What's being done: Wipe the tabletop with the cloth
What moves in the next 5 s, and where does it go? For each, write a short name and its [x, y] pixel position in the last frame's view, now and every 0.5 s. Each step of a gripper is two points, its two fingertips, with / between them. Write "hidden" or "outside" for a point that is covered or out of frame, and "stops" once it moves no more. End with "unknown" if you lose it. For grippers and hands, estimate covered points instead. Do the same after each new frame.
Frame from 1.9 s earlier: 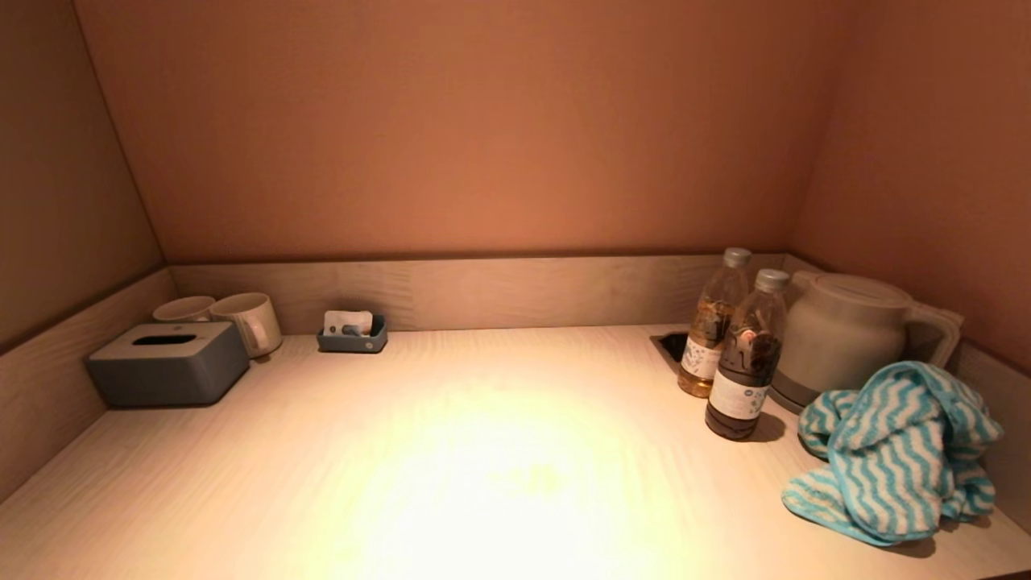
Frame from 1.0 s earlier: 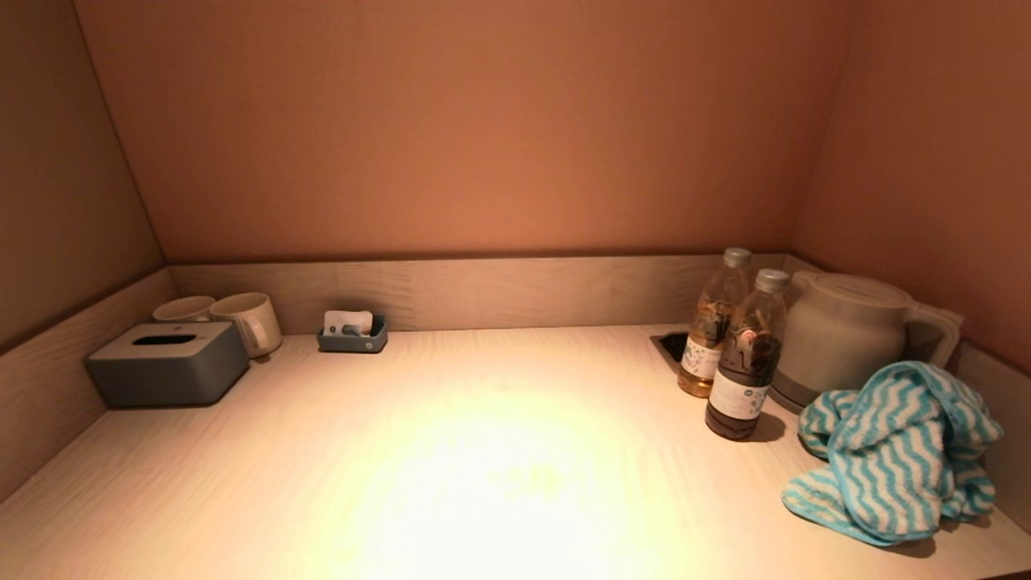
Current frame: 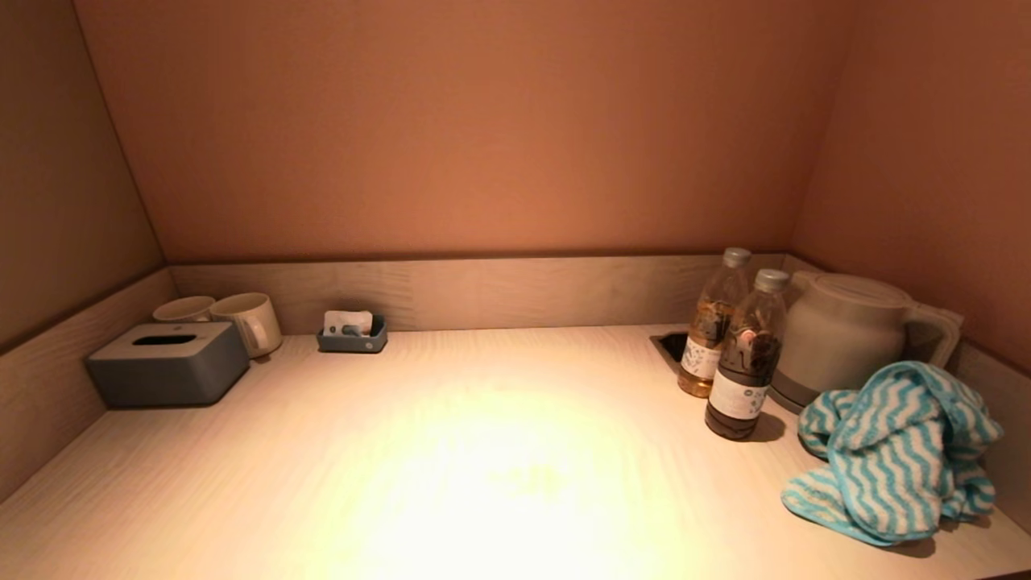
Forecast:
blue and white striped cloth: [896, 454] [896, 454] [896, 454] [896, 454] [896, 454] [896, 454] [894, 455] [893, 456] [891, 458] [901, 442] [917, 414]
robot's right gripper: outside outside [966, 395]/[967, 395] [932, 416]/[932, 416] [907, 432]/[961, 440] [892, 439]/[988, 459] [873, 425]/[977, 449] [847, 439]/[945, 466] [863, 456]/[919, 472] [889, 462]/[905, 467] [925, 417]/[943, 421]

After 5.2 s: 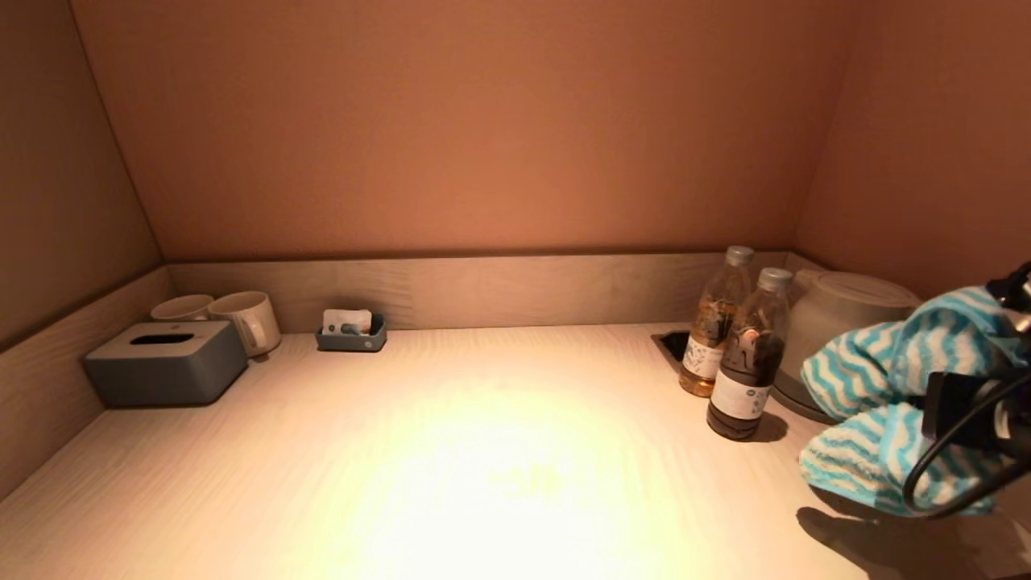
blue and white striped cloth: [923, 403] [907, 401] [807, 382] [696, 360] [626, 379] [557, 397] [520, 419] [501, 443] [492, 461] [493, 470] [495, 478]
robot's right gripper: [934, 404]/[952, 408] [928, 392]/[945, 390] [820, 376]/[833, 372] [729, 354]/[742, 350] [649, 338]/[660, 334] [595, 372]/[606, 367] [543, 395]/[553, 389] [534, 415]/[544, 408] [526, 433]/[536, 426] [521, 465]/[531, 457] [536, 454]/[545, 447]

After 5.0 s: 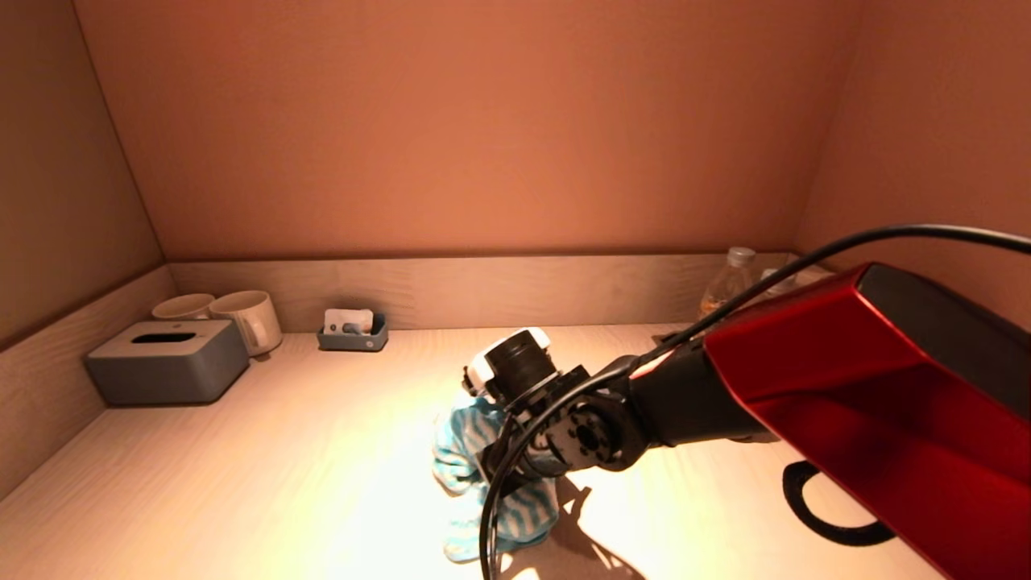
blue and white striped cloth: [495, 478] [555, 455] [582, 470] [559, 501] [493, 502] [465, 480] [484, 462] [545, 444] [577, 454] [555, 491] [511, 495]
robot's right gripper: [536, 454]/[545, 447] [582, 425]/[592, 420] [632, 448]/[643, 443] [585, 484]/[594, 477] [517, 464]/[527, 456] [492, 456]/[502, 449] [529, 451]/[539, 445] [581, 445]/[591, 440] [618, 456]/[629, 452] [590, 508]/[600, 502] [542, 491]/[553, 485]

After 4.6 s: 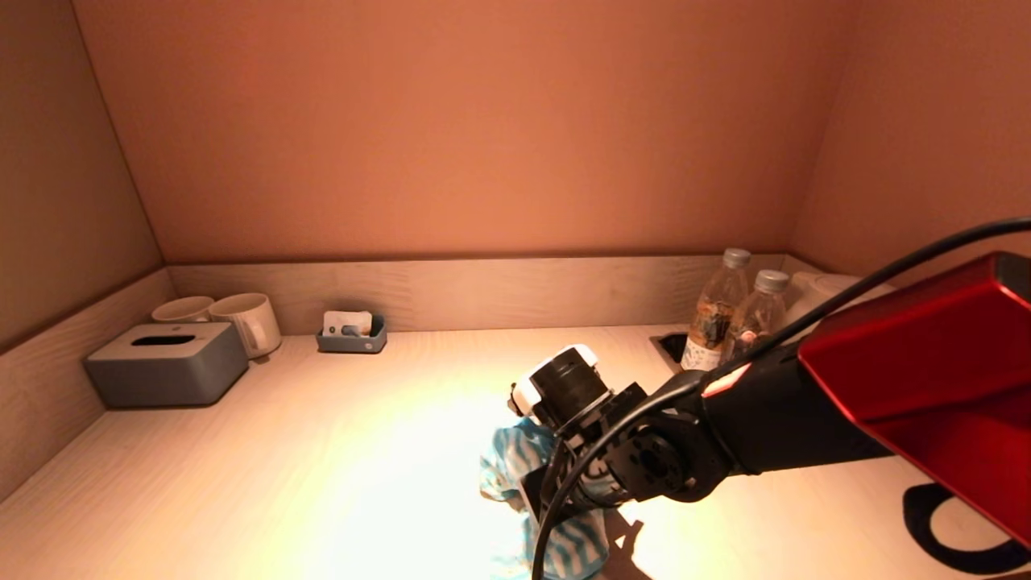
blue and white striped cloth: [544, 501] [502, 494] [474, 482] [480, 461] [536, 433] [577, 444] [543, 475] [504, 507] [472, 491] [461, 464] [520, 414]
robot's right gripper: [580, 513]/[590, 506] [533, 484]/[543, 478] [497, 469]/[507, 464] [504, 451]/[515, 448] [559, 426]/[570, 425] [603, 445]/[614, 445] [594, 509]/[606, 505] [541, 521]/[553, 515] [476, 492]/[487, 486] [503, 452]/[513, 449] [539, 403]/[549, 400]

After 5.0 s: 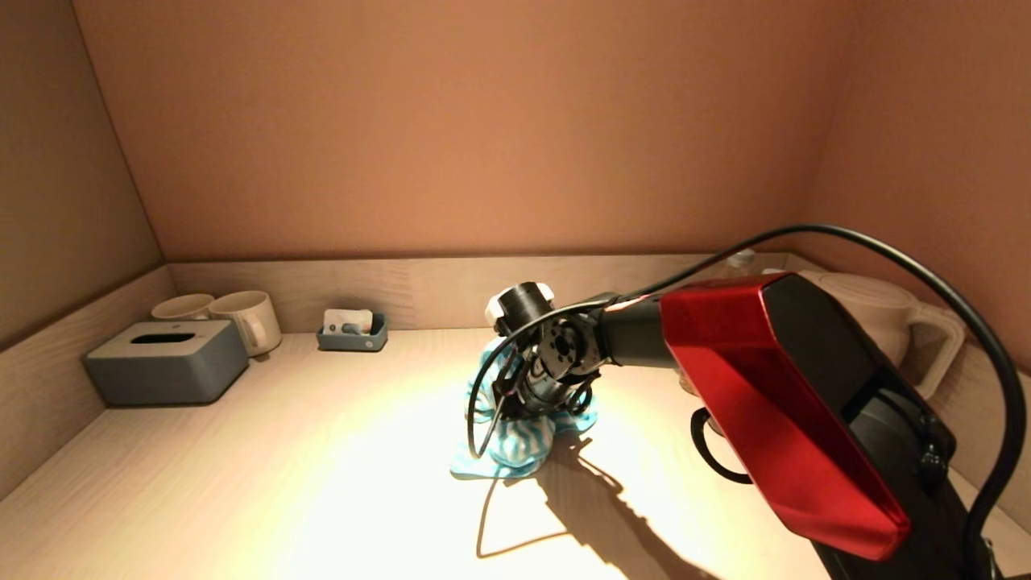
blue and white striped cloth: [520, 414] [557, 390] [585, 378] [658, 343] [764, 327] [867, 349] [924, 379] [932, 411] [925, 432] [917, 442] [907, 449]
robot's right gripper: [539, 403]/[549, 400] [572, 363]/[582, 362] [606, 366]/[616, 365] [658, 333]/[671, 332] [822, 307]/[838, 308] [912, 346]/[930, 348] [963, 378]/[984, 382] [944, 406]/[962, 411] [950, 427]/[968, 433] [939, 431]/[956, 437] [924, 438]/[941, 443]

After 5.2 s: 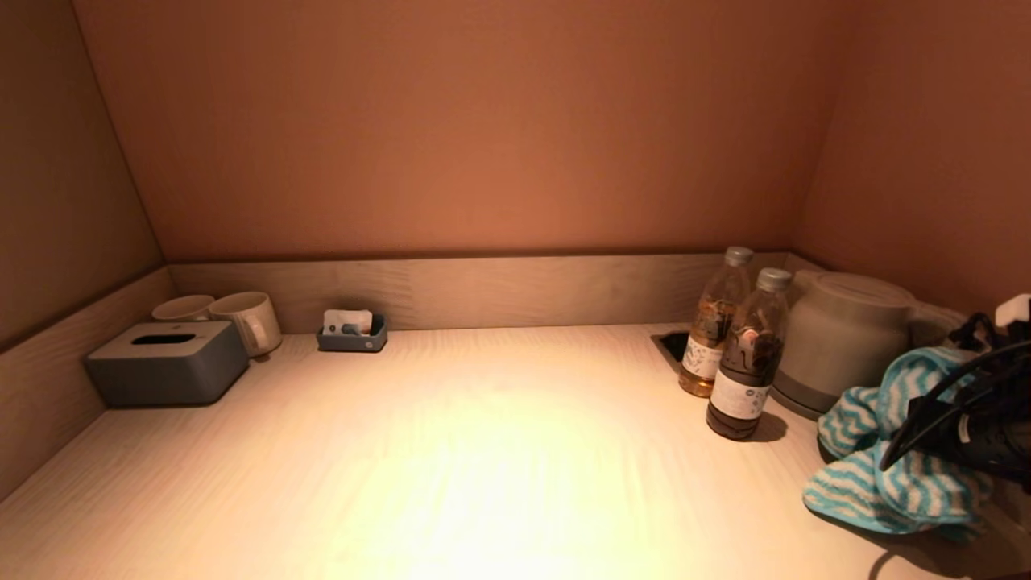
robot's right gripper: [910, 434]/[946, 446] [903, 414]/[983, 438] [941, 396]/outside [1003, 366]/outside outside outside outside outside outside stops

